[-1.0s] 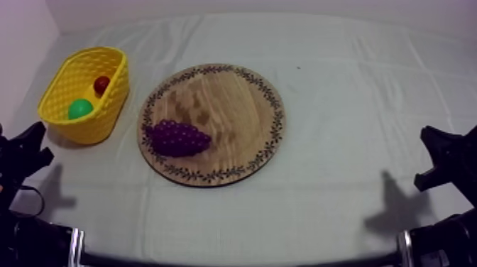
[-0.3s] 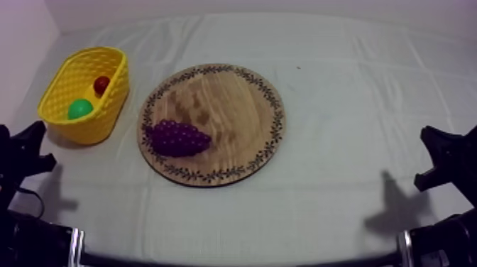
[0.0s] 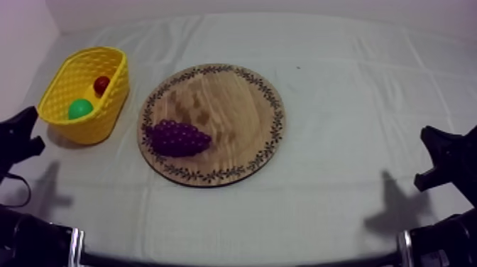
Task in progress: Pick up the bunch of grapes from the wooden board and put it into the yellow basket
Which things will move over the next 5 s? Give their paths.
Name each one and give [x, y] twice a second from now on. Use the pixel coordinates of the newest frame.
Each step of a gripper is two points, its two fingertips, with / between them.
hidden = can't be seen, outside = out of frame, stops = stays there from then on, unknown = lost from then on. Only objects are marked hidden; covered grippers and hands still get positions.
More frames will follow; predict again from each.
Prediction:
purple grape bunch: [177, 139] [177, 139] [177, 139] [177, 139] [177, 139] [177, 139] [177, 139] [177, 139] [176, 138] [175, 135] [146, 127]
robot's left gripper: [38, 115]/[38, 115] [31, 56]/[31, 56] outside [157, 21]/[157, 21] [161, 76]/[161, 76] [143, 101]/[154, 117] [133, 95]/[161, 137] [147, 112]/[166, 157] [163, 117]/[182, 157] [169, 118]/[183, 147] [136, 115]/[151, 141]

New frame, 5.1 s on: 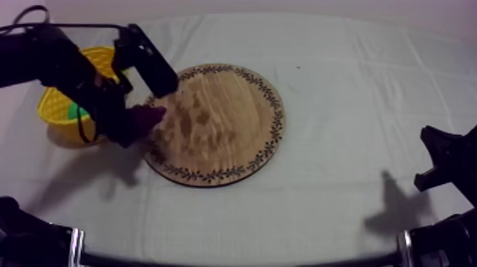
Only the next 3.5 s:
purple grape bunch: [136, 125] [104, 62] [86, 63] [96, 84] [100, 91] stops
small red fruit: hidden [102, 86] [102, 86] [92, 91] [87, 90] stops
robot's left gripper: [125, 113]/[141, 138] [88, 43]/[114, 52] [74, 57]/[98, 63] [62, 68]/[96, 78] [41, 41]/[63, 40] [23, 42]/[24, 42] [33, 112]/[33, 112] [37, 125]/[37, 125]

